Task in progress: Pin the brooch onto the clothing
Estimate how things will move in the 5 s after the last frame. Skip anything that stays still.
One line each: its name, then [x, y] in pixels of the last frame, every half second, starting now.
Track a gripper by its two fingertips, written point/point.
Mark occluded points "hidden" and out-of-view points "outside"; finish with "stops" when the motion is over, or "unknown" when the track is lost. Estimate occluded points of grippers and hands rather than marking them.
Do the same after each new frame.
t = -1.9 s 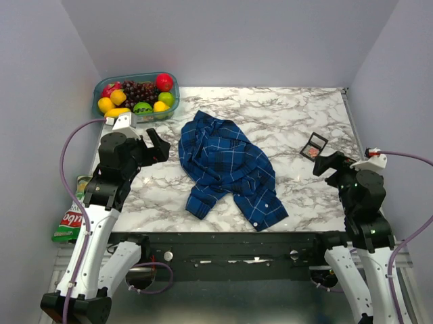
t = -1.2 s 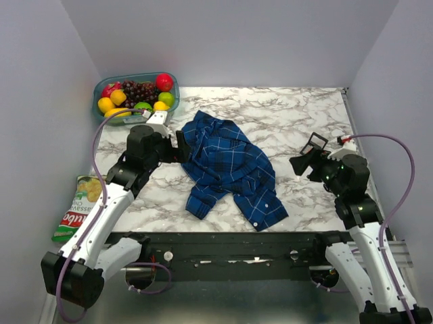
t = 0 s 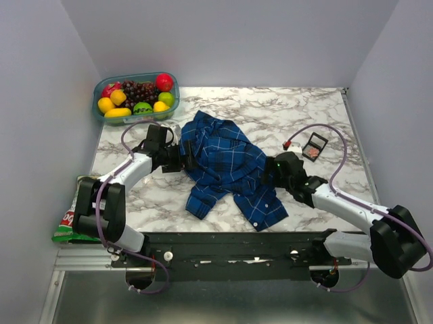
blue plaid shirt: [230, 169] [231, 169] [232, 165] [237, 148] [220, 140] [203, 146] [195, 156] [188, 163] [190, 169] [191, 171] [195, 171]
robot's left gripper: [181, 170]/[199, 166] [187, 175]/[199, 172] [191, 154]/[191, 154] [157, 93]/[157, 93] [125, 78]/[125, 78] [104, 64]/[104, 64] [136, 84]/[136, 84] [141, 95]/[141, 95] [136, 115]/[136, 115] [137, 115]/[137, 115] [151, 117]/[151, 117]
robot's right gripper: [263, 173]/[284, 176] [257, 172]/[276, 173] [266, 165]/[266, 165] [300, 122]/[300, 122] [307, 124]/[307, 124] [289, 148]/[289, 148] [269, 161]/[287, 162] [215, 189]/[232, 179] [185, 196]/[200, 182] [187, 197]/[201, 183] [199, 187]/[199, 187]

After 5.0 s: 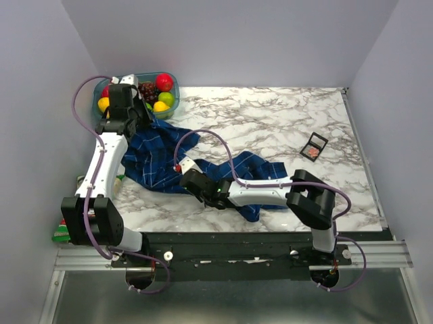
blue plaid shirt: [195, 171] [222, 174] [238, 176] [249, 171] [251, 172] [251, 167] [249, 159] [227, 163] [212, 181] [209, 179] [208, 178]
robot's left gripper: [151, 117]/[151, 117] [172, 118]/[194, 119] [173, 116]/[196, 126] [199, 157]/[215, 171] [205, 155]/[222, 167] [226, 163]/[228, 164] [208, 128]/[208, 128] [213, 137]/[213, 137] [206, 121]/[206, 121] [207, 114]/[207, 114] [208, 111]/[208, 111]
robot's right gripper: [199, 187]/[199, 187] [220, 160]/[220, 160] [241, 148]/[241, 148] [250, 139]/[250, 139] [253, 140]/[253, 140] [257, 132]/[257, 132] [271, 108]/[271, 108] [217, 70]/[217, 70] [211, 121]/[234, 108] [236, 173]/[249, 156] [228, 198]/[232, 179]

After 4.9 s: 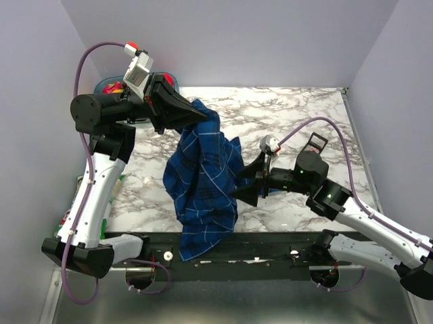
blue plaid shirt: [208, 178] [207, 175] [223, 153] [215, 160] [207, 164] [205, 172] [206, 175] [206, 174] [206, 174] [214, 136] [222, 116]
robot's left gripper: [207, 112]/[207, 112] [206, 108]/[206, 108] [189, 66]/[189, 66] [185, 75]/[185, 75] [178, 88]/[178, 88] [177, 81]/[177, 81] [176, 79]/[176, 79] [176, 80]/[176, 80] [172, 80]/[172, 80] [148, 60]/[148, 60] [131, 44]/[131, 44]
robot's right gripper: [229, 194]/[234, 175] [224, 194]/[225, 190] [286, 136]/[286, 136] [238, 166]/[238, 166] [194, 181]/[194, 181] [163, 227]/[177, 209] [225, 180]/[245, 174] [250, 185]/[270, 187] [256, 191]/[266, 191] [287, 149]/[287, 149] [390, 111]/[390, 111]

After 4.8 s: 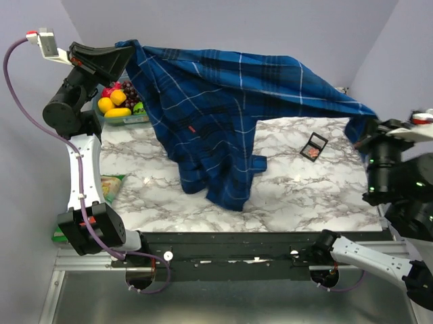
blue plaid shirt: [225, 111] [219, 123] [213, 134] [215, 147] [219, 161] [219, 163] [218, 162] [218, 162] [218, 162] [217, 162] [215, 165]
robot's left gripper: [129, 42]/[129, 42] [139, 50]/[139, 50] [166, 64]/[166, 64] [187, 88]/[187, 88] [193, 98]/[209, 104] [200, 109]/[221, 115] [233, 155]/[251, 167] [239, 168]/[255, 180] [240, 172]/[254, 183] [237, 178]/[245, 185] [219, 194]/[225, 200]
robot's right gripper: [369, 114]/[369, 114] [399, 125]/[399, 125] [357, 150]/[357, 150] [344, 160]/[349, 162] [322, 159]/[345, 168] [302, 149]/[324, 155] [303, 145]/[324, 155] [303, 147]/[322, 157] [299, 145]/[318, 155] [297, 147]/[314, 157] [290, 149]/[306, 159]

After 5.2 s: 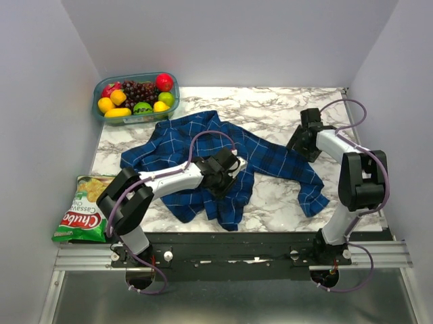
robot's left gripper: [219, 193]/[225, 198] [217, 188]/[222, 192] [217, 182]/[223, 187] [221, 187]/[230, 195] [224, 206]/[233, 214] [229, 178]/[245, 191] [221, 195]/[234, 201] [219, 205]/[230, 210] [218, 207]/[229, 210] [215, 210]/[226, 213] [210, 214]/[222, 217]
robot's right gripper: [290, 151]/[305, 160] [293, 153]/[308, 161] [298, 150]/[313, 158] [299, 150]/[314, 158] [302, 134]/[319, 143] [281, 127]/[298, 132] [252, 132]/[268, 134] [253, 132]/[267, 132] [255, 139]/[266, 138] [260, 142]/[260, 142] [270, 138]/[270, 138]

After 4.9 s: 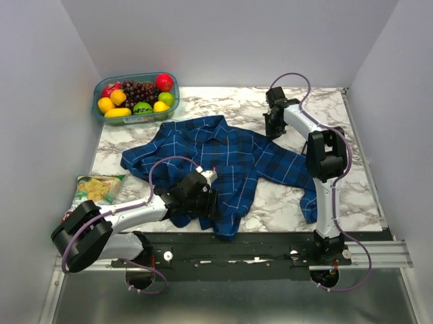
blue plaid shirt: [217, 169] [218, 169] [219, 169] [220, 168] [227, 158] [231, 150] [229, 150] [229, 150] [229, 154] [228, 160] [223, 168]
robot's left gripper: [211, 214]/[222, 217] [210, 180]/[230, 184] [168, 188]/[187, 180] [180, 173]/[192, 169] [195, 142]/[207, 139] [175, 144]/[196, 141] [164, 192]/[183, 183] [178, 184]/[186, 180] [176, 153]/[176, 153] [157, 156]/[157, 156] [143, 159]/[167, 159]
robot's right gripper: [269, 139]/[269, 139] [264, 129]/[273, 129] [248, 148]/[265, 148] [232, 178]/[246, 179] [236, 163]/[250, 166] [232, 164]/[248, 164] [215, 209]/[232, 206] [211, 208]/[229, 206] [226, 196]/[226, 196] [242, 198]/[242, 198] [243, 211]/[262, 210]

